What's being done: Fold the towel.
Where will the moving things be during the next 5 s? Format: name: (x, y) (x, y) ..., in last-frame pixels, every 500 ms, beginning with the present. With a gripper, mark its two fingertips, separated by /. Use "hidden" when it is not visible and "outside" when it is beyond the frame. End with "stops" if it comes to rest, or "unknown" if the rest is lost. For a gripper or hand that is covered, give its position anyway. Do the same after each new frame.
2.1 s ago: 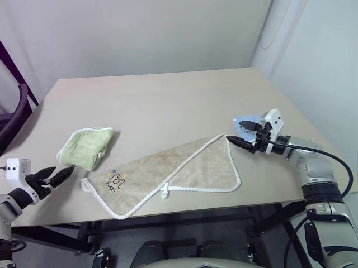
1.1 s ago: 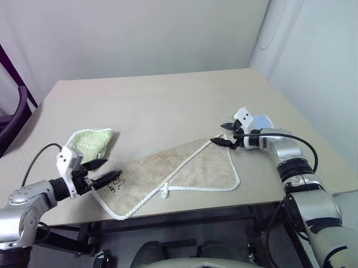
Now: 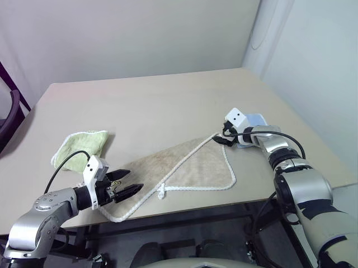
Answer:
beige towel with white trim: (161, 175) (161, 175) (161, 175) (162, 172) (167, 158) (169, 136) (172, 115) (173, 111) (178, 117) (176, 113) (164, 107)
left gripper: (130, 171)/(144, 185) (130, 170)/(144, 183) (125, 170)/(140, 183) (123, 171)/(138, 184) (132, 173)/(146, 191) (151, 170)/(164, 191) (155, 172)/(169, 189) (163, 170)/(175, 181) (171, 175)/(173, 178) (136, 151)/(138, 152) (94, 94)/(95, 95)
right gripper: (224, 125)/(212, 138) (219, 128)/(209, 141) (216, 132)/(211, 140) (213, 130)/(211, 132) (210, 102)/(209, 104) (202, 67)/(200, 69) (200, 40)/(198, 42) (200, 34)/(198, 36) (206, 44)/(205, 46) (215, 48)/(214, 49) (223, 49)/(221, 50)

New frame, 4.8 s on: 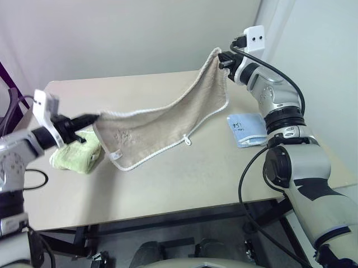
beige towel with white trim: (166, 122) (161, 84) (170, 110) (171, 142) (168, 155) (164, 162) stops
left gripper: (98, 115)/(100, 116) (88, 62)/(89, 63) (100, 92)/(101, 94) (96, 141)/(98, 142) (93, 154)/(95, 155) (91, 158)/(93, 159) (97, 156)/(99, 157) (97, 156)/(102, 159) (90, 147)/(104, 153) (117, 162)/(129, 175) (134, 166)/(146, 181)
right gripper: (219, 53)/(218, 55) (229, 43)/(227, 44) (237, 79)/(235, 80) (244, 133)/(242, 134) (238, 143)/(236, 145) (229, 141)/(227, 144) (225, 138)/(223, 141) (226, 136)/(221, 140) (239, 125)/(227, 126) (243, 158)/(235, 151) (238, 165)/(229, 156)

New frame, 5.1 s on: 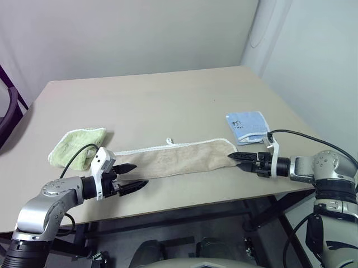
beige towel with white trim: (163, 162) (173, 162) (187, 161) (189, 161) (177, 161) (171, 163) (170, 163) (170, 163) stops
left gripper: (137, 166)/(149, 181) (138, 166)/(149, 180) (139, 165)/(151, 180) (140, 164)/(151, 179) (140, 166)/(151, 181) (139, 166)/(150, 181) (138, 164)/(150, 179) (146, 153)/(156, 163) (173, 139)/(175, 141) (164, 146)/(169, 150) (144, 149)/(153, 157)
right gripper: (236, 165)/(227, 156) (246, 161)/(240, 155) (258, 157)/(255, 154) (249, 151)/(248, 150) (203, 160)/(201, 160) (188, 175)/(186, 176) (186, 167)/(182, 178) (190, 148)/(186, 160) (194, 136)/(192, 137) (195, 136)/(191, 141) (195, 134)/(189, 143)

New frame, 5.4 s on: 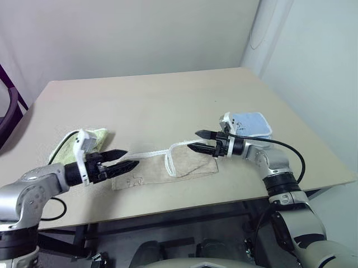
beige towel with white trim: (167, 165) (167, 165) (171, 163) (168, 162) (169, 162) (174, 160) (179, 158) (186, 157) (190, 156) stops
left gripper: (128, 151)/(139, 162) (115, 180)/(123, 178) (117, 185)/(127, 176) (113, 179)/(124, 165) (118, 171)/(121, 168) (126, 164)/(128, 161) (146, 144)/(149, 144) (190, 143)/(192, 144) (215, 151)/(217, 152) (216, 146)/(224, 151) (181, 137)/(192, 147)
right gripper: (195, 133)/(187, 145) (191, 138)/(184, 151) (193, 139)/(186, 152) (198, 136)/(190, 149) (202, 134)/(193, 147) (205, 133)/(195, 145) (213, 129)/(202, 140) (225, 131)/(212, 139) (235, 133)/(220, 139) (237, 130)/(221, 136) (223, 122)/(208, 126)

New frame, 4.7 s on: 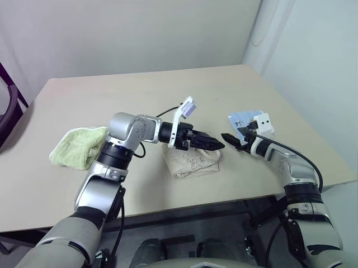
left gripper: (213, 138)/(225, 146) (166, 140)/(177, 151) (150, 154)/(162, 165) (150, 156)/(162, 166) (154, 154)/(166, 165) (156, 148)/(167, 159) (174, 152)/(181, 159) (192, 156)/(195, 159) (187, 155)/(191, 158) (171, 150)/(177, 156) (155, 146)/(164, 153)
right gripper: (237, 128)/(221, 134) (212, 123)/(200, 126) (187, 136)/(185, 138) (194, 135)/(191, 137) (204, 137)/(201, 139) (213, 132)/(202, 138) (205, 140)/(198, 144) (198, 149)/(195, 150) (197, 152)/(195, 152) (199, 153)/(196, 152) (201, 154)/(197, 152)

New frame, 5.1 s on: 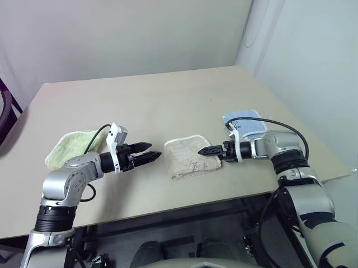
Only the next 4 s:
beige towel with white trim: (191, 157) (184, 157) (177, 156) (214, 127) (250, 112) (248, 118) stops
left gripper: (152, 145)/(162, 153) (154, 139)/(164, 147) (156, 135)/(165, 143) (160, 134)/(170, 141) (164, 134)/(173, 141) (162, 138)/(171, 146) (159, 135)/(168, 144) (156, 132)/(165, 141) (152, 126)/(161, 136)
right gripper: (201, 155)/(197, 152) (191, 156)/(189, 155) (184, 156)/(182, 156) (217, 127)/(215, 126) (249, 113)/(247, 112) (248, 127)/(246, 126) (259, 122)/(250, 122) (269, 117)/(253, 118) (257, 109)/(238, 120)

